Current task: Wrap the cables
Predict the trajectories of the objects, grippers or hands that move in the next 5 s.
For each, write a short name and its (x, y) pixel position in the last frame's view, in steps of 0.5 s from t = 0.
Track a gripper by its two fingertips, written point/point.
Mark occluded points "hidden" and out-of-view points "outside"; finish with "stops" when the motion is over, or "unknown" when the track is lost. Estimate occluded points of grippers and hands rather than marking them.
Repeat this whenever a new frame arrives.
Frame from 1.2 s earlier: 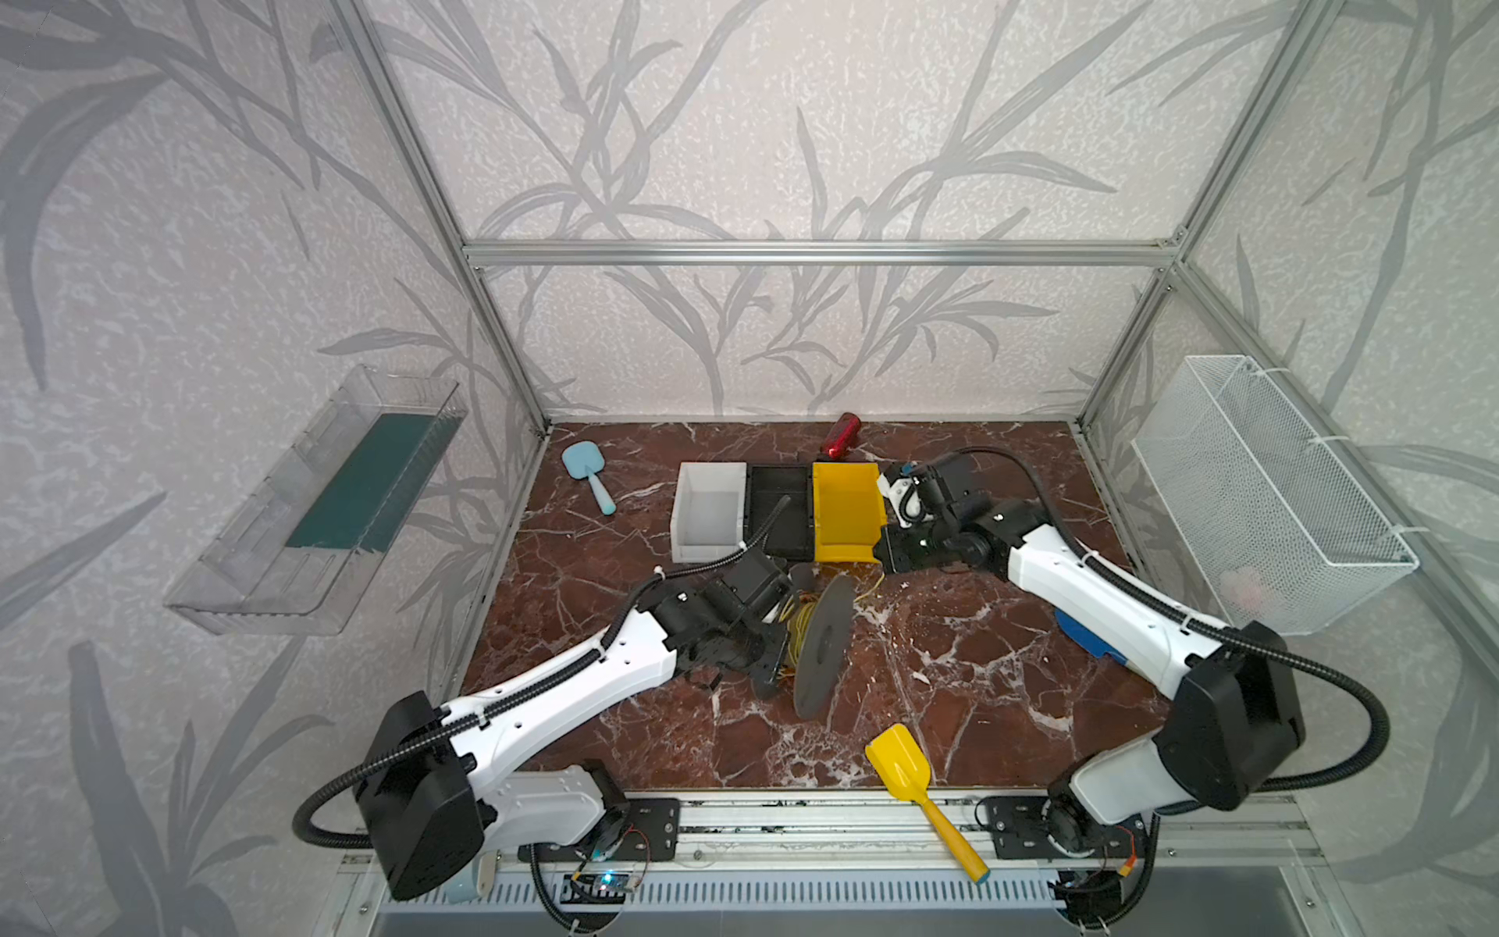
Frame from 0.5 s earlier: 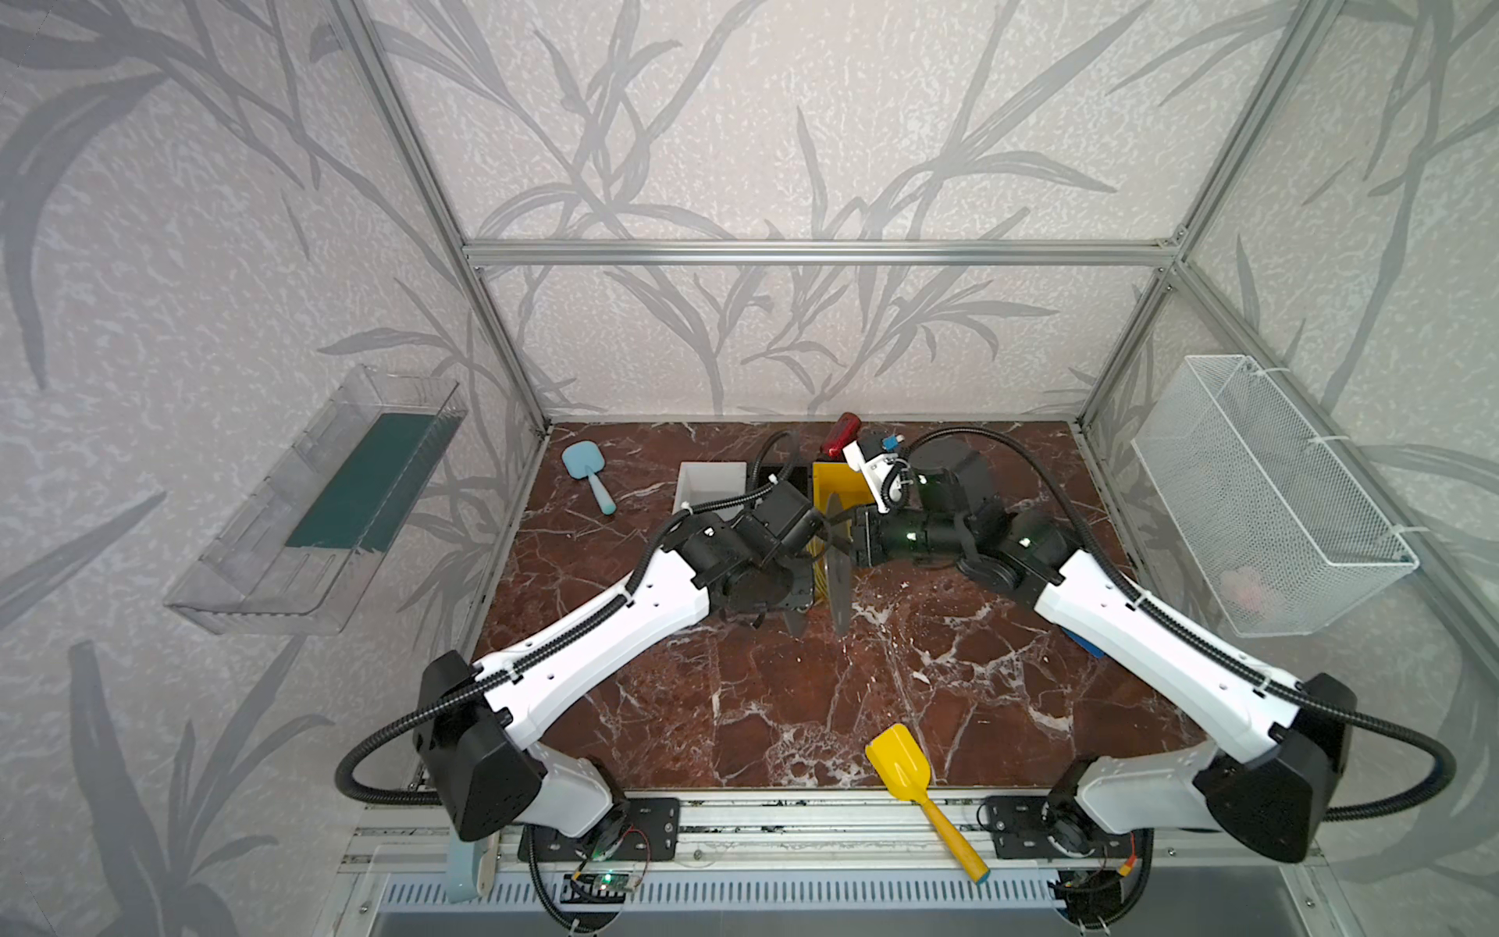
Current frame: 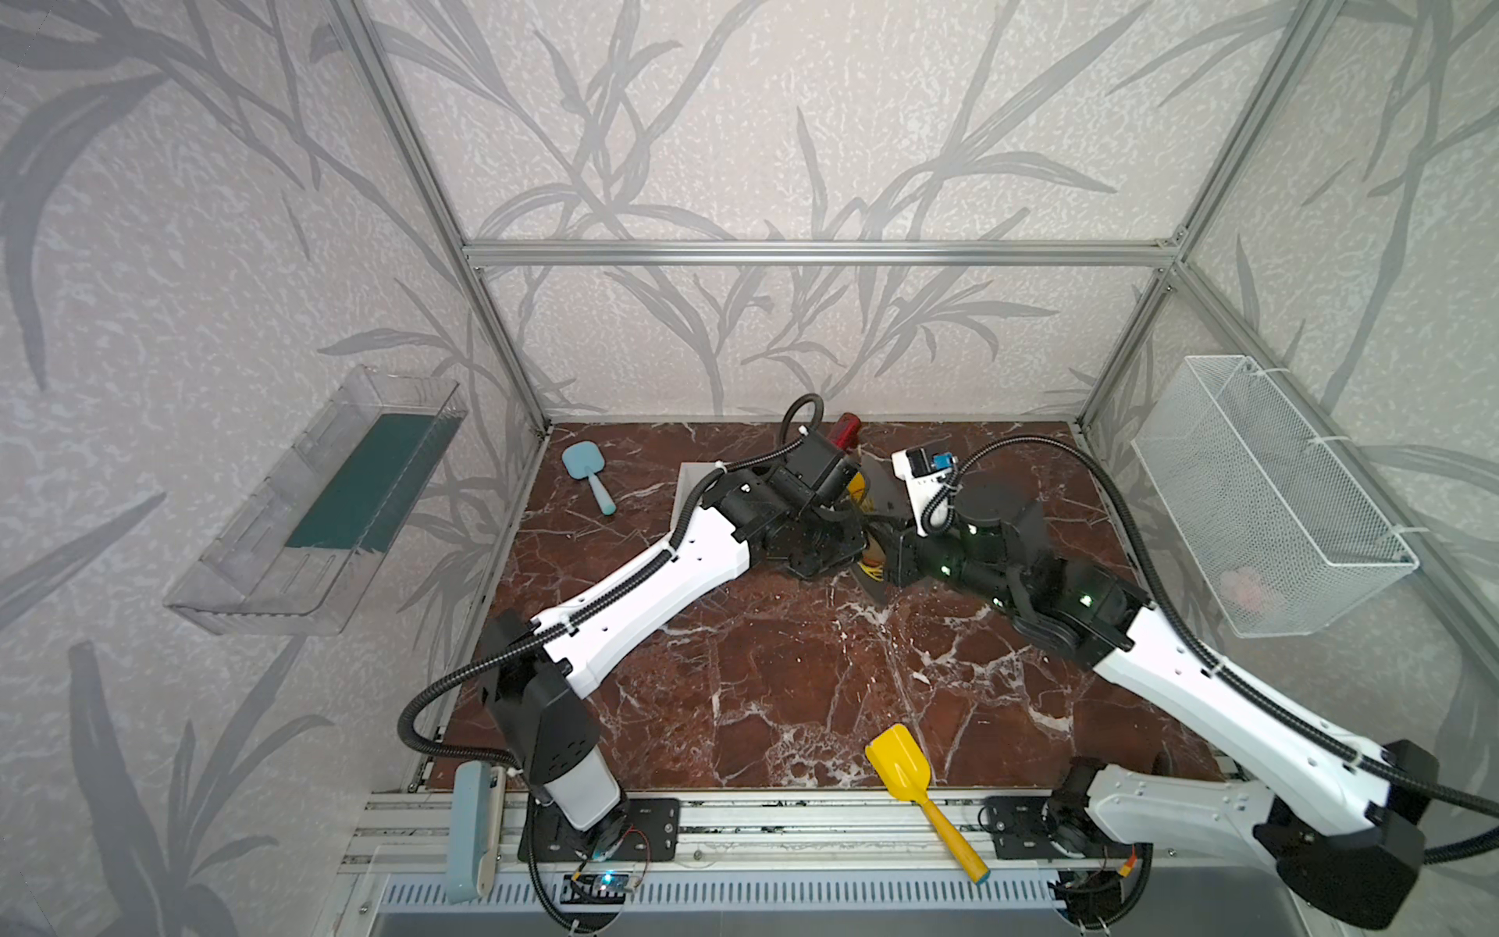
grey spool with yellow cable: (871, 527) (867, 491) (874, 509) (876, 571) (876, 600) (876, 607) (853, 609) (829, 609) (862, 607) stops
robot's left gripper: (856, 551)/(858, 551) (877, 517)/(878, 516) (860, 529)/(861, 528) (834, 590)/(835, 590) (841, 624)/(842, 623) (839, 633)/(840, 632) (821, 634)/(821, 633) (788, 641)/(801, 634) (745, 657)/(777, 642) (674, 552)/(728, 543) (592, 563)/(653, 554)
robot's right gripper: (862, 523)/(864, 522) (866, 586)/(867, 585) (938, 528)/(944, 525) (968, 513)/(988, 518) (958, 529)/(976, 534) (955, 543)/(974, 551) (951, 549)/(971, 559) (946, 552)/(968, 559) (934, 550)/(970, 555) (937, 540)/(995, 528) (970, 527)/(1033, 517)

